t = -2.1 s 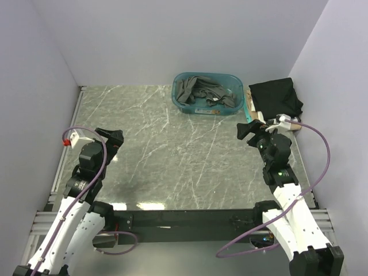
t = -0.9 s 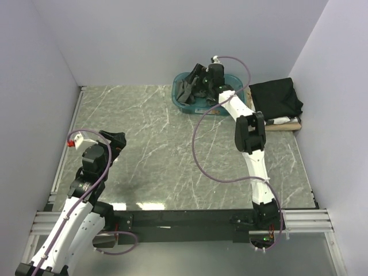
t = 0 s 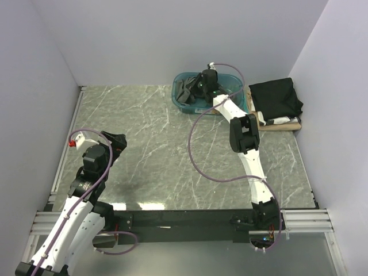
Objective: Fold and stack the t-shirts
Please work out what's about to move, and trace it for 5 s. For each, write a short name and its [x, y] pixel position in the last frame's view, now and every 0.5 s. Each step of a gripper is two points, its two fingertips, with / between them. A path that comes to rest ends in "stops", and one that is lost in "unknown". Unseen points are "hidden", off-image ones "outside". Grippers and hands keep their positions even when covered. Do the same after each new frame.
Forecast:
dark grey t-shirt: [199, 91] [198, 74] [177, 87] [182, 124] [191, 150] [197, 156] [200, 156] [200, 156] [200, 156] [198, 156] [188, 150]
robot's left gripper: [111, 148]/[123, 135] [111, 149]/[123, 136] [111, 149]/[123, 135] [114, 149]/[126, 136] [130, 158]/[143, 146] [151, 173]/[165, 166] [168, 167]/[168, 167] [163, 165]/[163, 165] [163, 166]/[163, 166] [161, 166]/[161, 166] [142, 131]/[142, 131]
robot's right gripper: [187, 86]/[187, 86] [193, 41]/[193, 41] [179, 41]/[179, 41] [181, 55]/[181, 55] [213, 125]/[213, 125] [228, 134]/[230, 135] [225, 134]/[239, 137] [179, 160]/[189, 155] [178, 162]/[187, 159] [190, 158]/[190, 158] [227, 126]/[227, 126]

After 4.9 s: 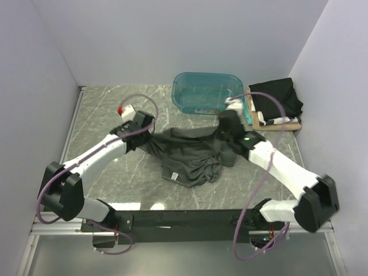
dark grey t-shirt: [190, 154] [177, 120] [187, 128] [181, 148] [173, 179] [173, 179] [173, 179] [173, 177] [175, 171] [176, 165] [177, 164]
robot's left gripper: [146, 138]/[146, 138] [114, 97]/[114, 97] [85, 84]/[85, 84] [105, 76]/[105, 76] [125, 124]/[143, 116] [118, 153]/[134, 142] [116, 160]/[130, 147] [119, 155]/[134, 144] [124, 147]/[139, 137] [129, 137]/[144, 128] [135, 117]/[150, 109]
robot's right gripper: [220, 130]/[220, 130] [258, 95]/[258, 95] [289, 108]/[289, 108] [266, 100]/[266, 100] [224, 127]/[240, 129] [207, 136]/[222, 136] [205, 149]/[220, 150] [210, 144]/[224, 146] [214, 138]/[227, 141] [223, 134]/[236, 138] [226, 129]/[239, 134]

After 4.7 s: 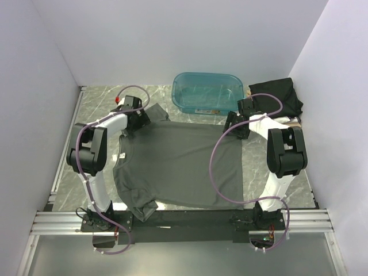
dark grey t-shirt: [177, 164] [177, 164] [177, 164] [179, 159] [179, 155] stops
robot's left gripper: [132, 133]/[147, 124] [132, 122]/[148, 113] [126, 168]/[141, 156] [126, 169]/[140, 157] [124, 151]/[140, 141] [122, 160]/[137, 148] [130, 177]/[144, 164] [129, 179]/[143, 165] [126, 179]/[140, 165] stops
robot's right gripper: [225, 133]/[237, 138] [223, 132]/[237, 136] [218, 164]/[233, 167] [223, 156]/[237, 160] [227, 152]/[241, 157] [188, 159]/[202, 154] [144, 192]/[151, 184] [156, 187]/[161, 182] [177, 190]/[180, 188] [150, 190]/[153, 187] [157, 194]/[160, 191]

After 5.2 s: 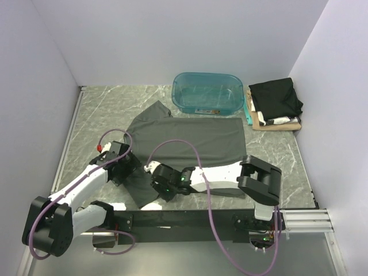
robot's left gripper: [125, 179]/[139, 166] [128, 175]/[144, 162] [129, 200]/[146, 187] [134, 214]/[145, 206] [134, 210]/[142, 204] [138, 203]/[138, 203] [137, 203]/[137, 203] [140, 198]/[140, 198] [144, 194]/[144, 194] [143, 190]/[143, 190] [141, 186]/[141, 186]
robot's right gripper: [163, 197]/[165, 194] [165, 177]/[169, 174] [217, 144]/[234, 150] [232, 148]/[248, 156] [227, 156]/[244, 162] [225, 163]/[242, 168] [223, 179]/[240, 187] [226, 188]/[241, 198] [228, 190]/[242, 200] [230, 191]/[244, 200] [230, 194]/[242, 201]

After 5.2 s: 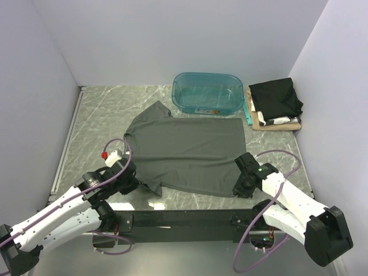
dark grey t-shirt: [179, 154] [180, 157] [180, 158] [181, 156] [181, 151] [181, 147] stops
robot's left gripper: [140, 183]/[140, 183] [139, 190]/[139, 190] [137, 195]/[137, 195] [138, 179]/[138, 179] [142, 161]/[142, 161] [139, 148]/[139, 148] [141, 139]/[141, 139] [134, 138]/[150, 128] [136, 144]/[152, 134] [146, 155]/[161, 146] [152, 143]/[168, 134]
robot's right gripper: [235, 194]/[238, 196] [237, 196]/[237, 196] [239, 200]/[239, 200] [238, 190]/[238, 190] [238, 176]/[238, 176] [237, 161]/[237, 161] [234, 155]/[234, 155] [229, 143]/[240, 150] [219, 142]/[232, 147] [218, 144]/[231, 149] [220, 144]/[234, 148]

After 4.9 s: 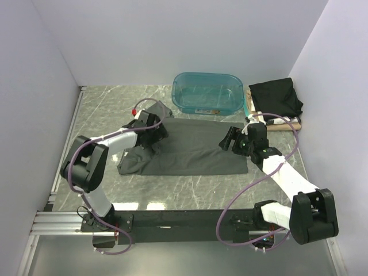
dark grey t-shirt: [181, 145] [181, 145] [181, 145] [181, 145] [182, 144] [182, 144] [181, 147] [178, 157] stops
robot's left gripper: [152, 144]/[167, 136] [155, 127]/[171, 120] [153, 147]/[169, 140] [159, 145]/[175, 139] [157, 144]/[174, 139] [147, 143]/[164, 137] [132, 167]/[148, 157] [125, 184]/[139, 170] [129, 148]/[145, 135] [147, 104]/[164, 98] [150, 109]/[164, 106]
robot's right gripper: [220, 144]/[234, 148] [222, 142]/[236, 146] [222, 142]/[236, 146] [223, 143]/[237, 147] [223, 143]/[237, 147] [217, 148]/[231, 152] [219, 156]/[233, 161] [221, 173]/[236, 179] [231, 143]/[247, 151] [235, 142]/[252, 149] [236, 142]/[254, 150]

